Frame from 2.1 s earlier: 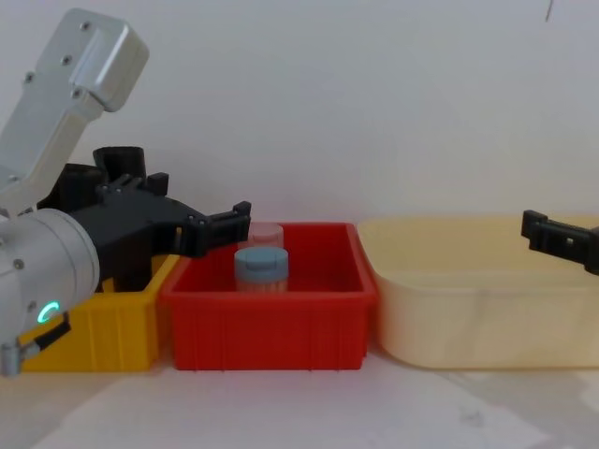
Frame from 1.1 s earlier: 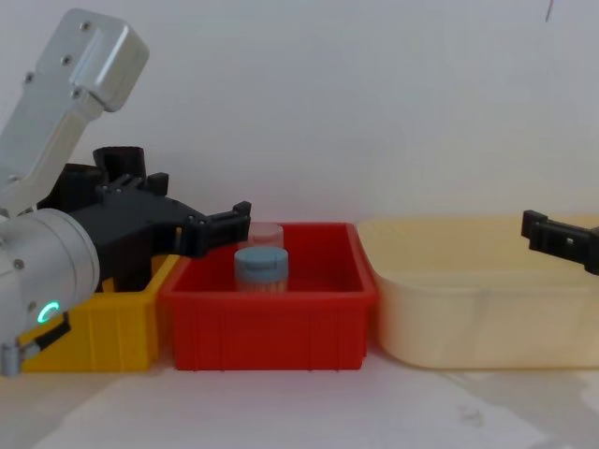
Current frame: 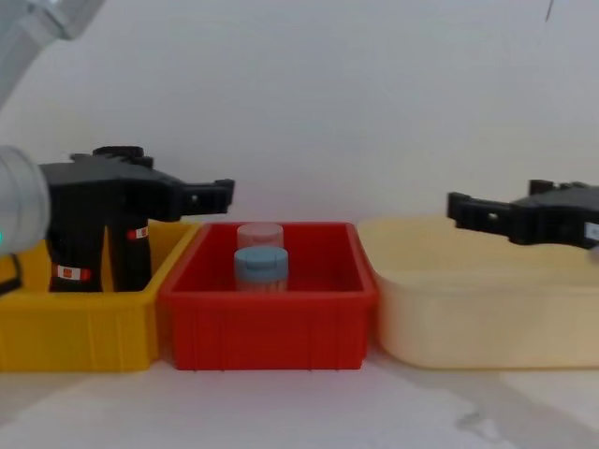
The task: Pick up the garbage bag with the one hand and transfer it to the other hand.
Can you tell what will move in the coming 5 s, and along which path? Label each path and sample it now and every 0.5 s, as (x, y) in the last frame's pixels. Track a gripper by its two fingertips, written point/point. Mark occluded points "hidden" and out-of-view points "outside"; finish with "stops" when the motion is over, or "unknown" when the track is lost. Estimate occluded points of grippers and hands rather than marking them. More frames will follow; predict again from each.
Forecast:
black garbage bag roll: (75, 245) (75, 245) (75, 245) (75, 245) (75, 245) (75, 245) (75, 245) (78, 243) (89, 243) (93, 243) (95, 243)
left gripper: (226, 197)/(146, 168) (136, 181)/(73, 161) (45, 166)/(0, 154) (30, 177)/(0, 163) (36, 185)/(0, 169) (61, 189)/(7, 175) (92, 196)/(37, 183) (137, 192)/(80, 180) (146, 189)/(109, 179) (147, 188)/(122, 179) (147, 187)/(125, 179)
right gripper: (455, 208)/(536, 192) (374, 198)/(454, 180) (293, 188)/(372, 168) (266, 198)/(344, 175) (252, 203)/(328, 181) (251, 201)/(325, 182) (247, 199)/(318, 185) (246, 195)/(316, 183) (244, 204)/(313, 192) (234, 216)/(303, 203) (220, 226)/(289, 211)

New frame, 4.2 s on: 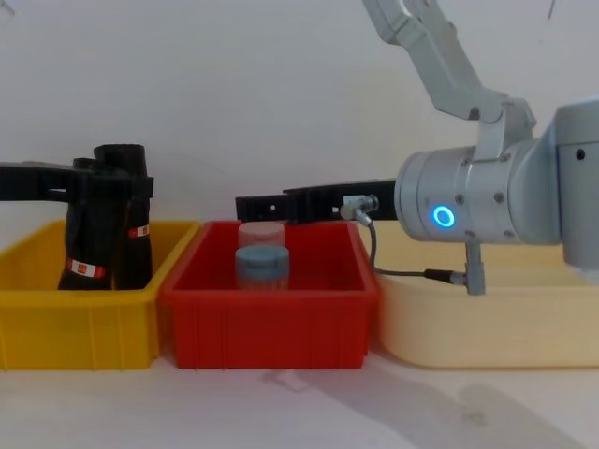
black garbage bag roll: (93, 243) (94, 243) (95, 243) (96, 243) (96, 243) (96, 243) (96, 243) (96, 243) (97, 243) (98, 242) (105, 160)
toothpick jar with blue lid: (262, 293) (262, 293) (262, 293) (262, 293) (262, 293) (262, 293) (262, 293) (262, 293) (262, 292) (261, 290) (266, 202)
left gripper: (147, 188)/(120, 179) (147, 187)/(123, 179) (147, 187)/(126, 179) (147, 186)/(128, 180) (147, 186)/(128, 180) (147, 186)/(128, 180) (147, 186)/(128, 180) (147, 186)/(128, 180) (148, 186)/(129, 179) (150, 185)/(131, 179) (164, 103)/(143, 93)
right gripper: (242, 210)/(312, 197) (229, 220)/(297, 206) (215, 230)/(283, 215) (206, 240)/(272, 223) (214, 250)/(276, 231) (218, 258)/(280, 238) (220, 267)/(285, 245) (226, 268)/(276, 249) (230, 266)/(265, 251) (233, 264)/(256, 252) (241, 166)/(263, 160)

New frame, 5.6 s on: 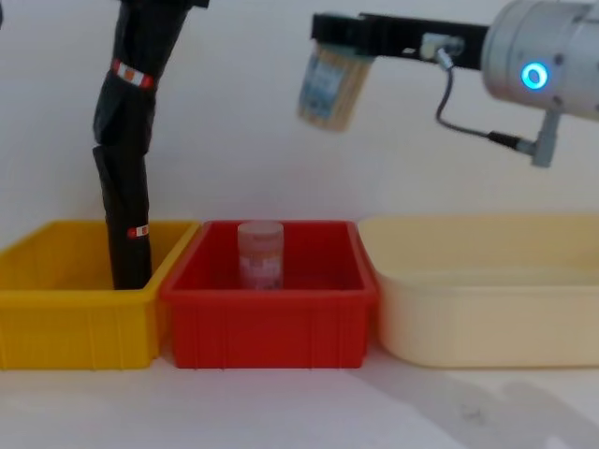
black garbage bag roll: (137, 60) (205, 30) (276, 18) (314, 15) (325, 14) (330, 14) stops
toothpick jar with blue lid: (337, 73) (443, 81) (517, 117) (543, 215) (507, 267) (483, 292) stops
left gripper: (202, 0)/(180, 0) (261, 0)/(237, 0) (320, 0)/(298, 0) (352, 0)/(329, 0) (362, 0)/(339, 0) (367, 0)/(344, 0) stops
right gripper: (318, 28)/(341, 27) (427, 40)/(450, 39) (501, 81)/(525, 79) (526, 103)/(582, 101) (510, 90)/(582, 90) (473, 51)/(549, 54) (374, 0)/(449, 2) (312, 4)/(388, 3) (295, 26)/(374, 20) (288, 25)/(368, 18) (282, 25)/(362, 16)

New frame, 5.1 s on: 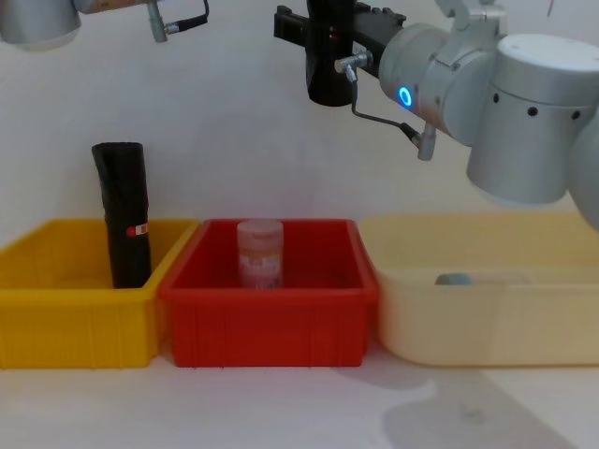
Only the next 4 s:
black garbage bag roll: (331, 14) (328, 14) (326, 15) (344, 14) (394, 13) (461, 14) (563, 28) (578, 234) (597, 292)
right gripper: (281, 24)/(360, 16) (286, 23)/(349, 16) (291, 21)/(337, 17) (314, 20)/(351, 16) (366, 18)/(402, 15) (433, 20)/(469, 17) (533, 29)/(569, 26) (552, 27)/(597, 26) (558, 27)/(597, 26)

